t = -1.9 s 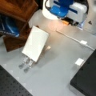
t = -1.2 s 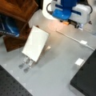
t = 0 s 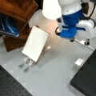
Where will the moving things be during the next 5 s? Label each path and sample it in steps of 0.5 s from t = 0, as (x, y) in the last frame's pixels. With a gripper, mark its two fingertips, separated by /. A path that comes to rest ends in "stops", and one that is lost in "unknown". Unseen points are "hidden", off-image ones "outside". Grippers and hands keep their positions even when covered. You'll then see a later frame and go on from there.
black box lid with white handle: (90, 76) (90, 76) (90, 76) (90, 76) (90, 76) (90, 76) (90, 76) (90, 76) (90, 76) (90, 74) (91, 73)
gripper: (74, 42)/(86, 45) (73, 48)/(84, 50) (74, 56)/(85, 55) (73, 61)/(83, 60) (76, 63)/(86, 62) (77, 64)/(87, 61) (77, 64)/(87, 61) (79, 64)/(83, 62) (81, 64)/(82, 64) (82, 60)/(82, 59) (85, 56)/(86, 56)

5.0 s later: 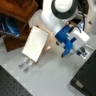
black box lid with white handle: (91, 73) (93, 73) (94, 73) (94, 75) hidden hidden hidden hidden hidden hidden hidden
gripper: (85, 56)/(86, 56) (90, 54)/(91, 54) outside outside outside outside outside outside outside outside outside

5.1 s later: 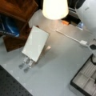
gripper: outside outside (91, 46)/outside (85, 36)/outside (80, 28)/(93, 33) (80, 25)/(92, 30) (85, 23)/outside (88, 23)/outside (92, 24)/outside (94, 27)/(94, 27) (93, 29)/(93, 29)

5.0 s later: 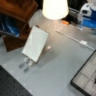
gripper: (93, 29)/(93, 29) (92, 34)/(92, 34) (92, 35)/(92, 36) (91, 39)/(91, 39) (86, 41)/(86, 41) (85, 42)/(85, 42) (86, 43)/(86, 43) (90, 45)/(90, 45) (91, 44)/(91, 44) (91, 40)/(91, 40) (90, 38)/(90, 38)

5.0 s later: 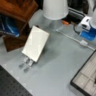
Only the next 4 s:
gripper: (90, 38)/(90, 38) (90, 33)/(90, 33) (89, 33)/(92, 34) (85, 27)/(94, 30) (82, 25)/(94, 30) (77, 27)/(89, 32) (72, 28)/(84, 33) (67, 28)/(78, 34) (64, 29)/(76, 35)

